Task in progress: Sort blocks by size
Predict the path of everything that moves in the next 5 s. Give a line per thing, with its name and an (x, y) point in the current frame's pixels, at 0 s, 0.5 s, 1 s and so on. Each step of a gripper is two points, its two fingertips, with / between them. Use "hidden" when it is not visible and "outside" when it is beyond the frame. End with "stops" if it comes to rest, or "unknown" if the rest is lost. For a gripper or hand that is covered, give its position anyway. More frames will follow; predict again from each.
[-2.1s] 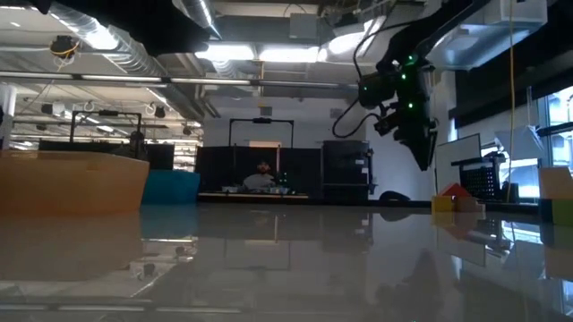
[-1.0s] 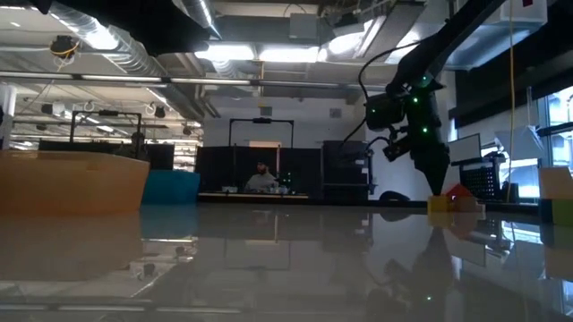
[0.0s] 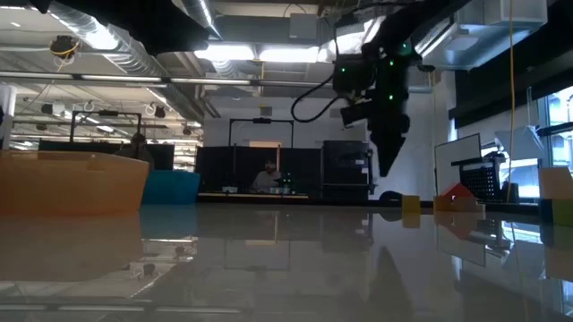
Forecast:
yellow cube: (411, 204) (411, 204) (410, 205) (404, 202) (346, 169) (287, 133) (250, 108) (215, 99) (198, 116) (188, 127) (187, 126)
robot's left gripper: (208, 47)/(209, 37) (208, 47)/(210, 37) (208, 48)/(209, 38) (208, 49)/(209, 39) (209, 46)/(210, 36) (212, 35)/(214, 22) (214, 26)/(216, 13) (215, 16)/(217, 2) stops
robot's right gripper: (386, 175)/(386, 175) (425, 193)/(421, 188) (411, 207)/(410, 203) (407, 207)/(406, 205) (338, 173)/(341, 174) (266, 94)/(271, 100) (245, 79)/(251, 85) (207, 98)/(214, 102) (180, 112)/(187, 115) (185, 123)/(193, 126) (182, 122)/(193, 126)

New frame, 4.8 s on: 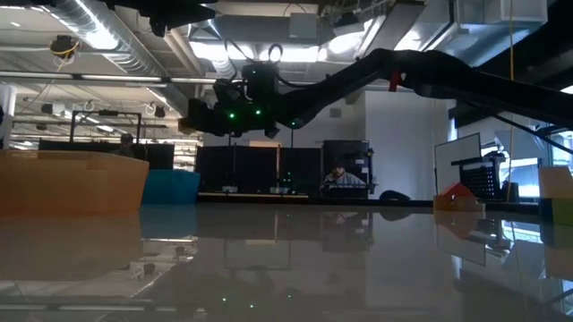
tan wooden block: (443, 204) (443, 204) (443, 204) (443, 204) (443, 204) (443, 204) (443, 204) (443, 204) (443, 204) (404, 187) (340, 158)
robot's left gripper: (215, 14)/(218, 0) (215, 15)/(218, 1) (215, 15)/(218, 1) (215, 18)/(217, 5) (215, 20)/(217, 7) (214, 25)/(216, 13) stops
robot's right gripper: (183, 123)/(192, 125) (181, 125)/(195, 129) (226, 91)/(238, 90) (330, 69)/(339, 68) (383, 106)/(391, 104) (413, 159)/(421, 156) (428, 191)/(435, 188) (442, 206)/(446, 200) (445, 209)/(446, 206) (435, 205)/(436, 203) (343, 172)/(346, 175)

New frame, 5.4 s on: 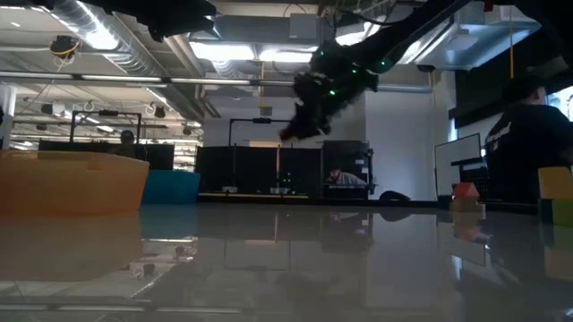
tan wooden block: (288, 135) (259, 126) (230, 118) (208, 116) (198, 124) (189, 124) hidden hidden hidden hidden hidden
robot's left gripper: (214, 24)/(216, 12) (215, 21)/(217, 8) (215, 20)/(217, 7) (215, 15)/(218, 2) (215, 15)/(218, 2) (215, 15)/(218, 3) (215, 16)/(218, 4) (214, 24)/(216, 12) (212, 36)/(214, 24) (211, 42)/(212, 31) (210, 44)/(212, 31)
robot's right gripper: (279, 137)/(283, 141) (242, 108)/(247, 113) (218, 106)/(223, 111) (194, 113)/(201, 117) (193, 124)/(200, 127) (184, 120)/(196, 125) (191, 105)/(203, 110) (256, 53)/(266, 55) (351, 29)/(358, 37) (377, 79)/(384, 76) (428, 117)/(438, 113)

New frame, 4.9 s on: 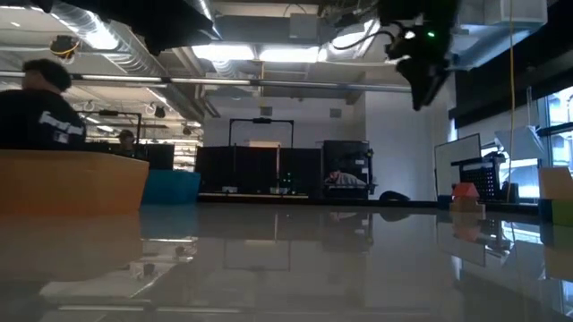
red triangular block: (465, 191) (465, 191) (465, 191) (465, 191) (465, 191) (466, 191) hidden (447, 207) stops
tan wooden block: (466, 205) (466, 205) (466, 205) (466, 205) (466, 205) (466, 205) (462, 205) (432, 195) (380, 142) (336, 130) (271, 126)
robot's left gripper: (211, 41)/(213, 28) (210, 45)/(212, 33) (207, 53)/(209, 43) (207, 53)/(208, 44) (207, 54)/(208, 44) (207, 54)/(208, 44) (207, 54)/(208, 44) (207, 53)/(208, 44) (207, 54)/(208, 44) (207, 52)/(210, 40) (205, 36)/(206, 23)
robot's right gripper: (419, 112)/(428, 107) (459, 157)/(473, 150) (468, 185)/(486, 179) (453, 194)/(474, 191) (455, 199)/(478, 196) (459, 206)/(481, 204) (460, 208)/(471, 206) (423, 198)/(432, 201) (372, 141)/(376, 149) (327, 130)/(331, 137) (262, 125)/(268, 132)

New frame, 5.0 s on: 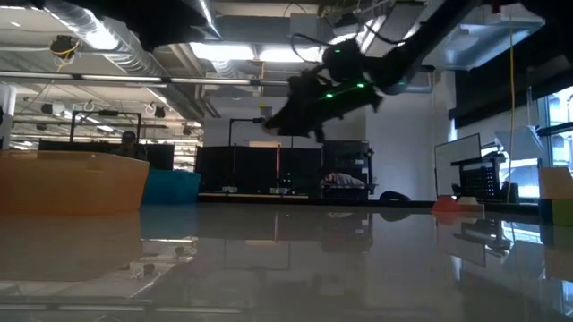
tan wooden block: (271, 126) (229, 118) (193, 121) (187, 137) hidden hidden hidden hidden hidden hidden hidden
robot's left gripper: (205, 36)/(206, 23) (200, 27)/(201, 13) (200, 27)/(201, 13) (199, 29)/(200, 16) (199, 29)/(201, 16) (199, 30)/(201, 16) (199, 36)/(200, 23) (206, 56)/(207, 44) stops
robot's right gripper: (262, 125)/(268, 132) (220, 116)/(226, 123) (185, 120)/(192, 126) (180, 138)/(188, 142) (176, 139)/(189, 146) (188, 92)/(198, 101) (255, 49)/(262, 59) (329, 31)/(329, 44) (395, 20)/(388, 35) (505, 92)/(501, 98) outside

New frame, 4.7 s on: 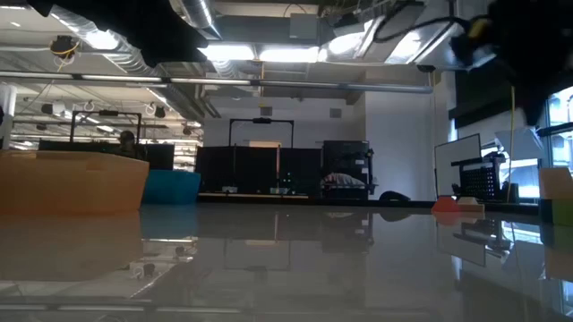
green cube: (564, 213) (564, 213) (564, 213) (562, 213) (555, 211) (510, 193) (412, 153) (315, 113) (253, 123) (201, 109) (177, 113)
light wooden block: (556, 183) (556, 183) (556, 183) (555, 183) (543, 192) (527, 205) (525, 207) stops
robot's left gripper: (207, 58)/(208, 46) (207, 58)/(208, 46) (207, 58)/(208, 46) (207, 58)/(208, 46) (207, 59)/(208, 47) (207, 58)/(208, 47) (209, 50)/(210, 38) (205, 21)/(205, 7) stops
robot's right gripper: (545, 122)/(542, 126) outside outside (570, 219)/outside (562, 217)/outside (521, 177)/(523, 178) (380, 117)/(384, 124) (301, 108)/(307, 114) (247, 125)/(254, 130) (196, 113)/(204, 118) (173, 114)/(181, 118)

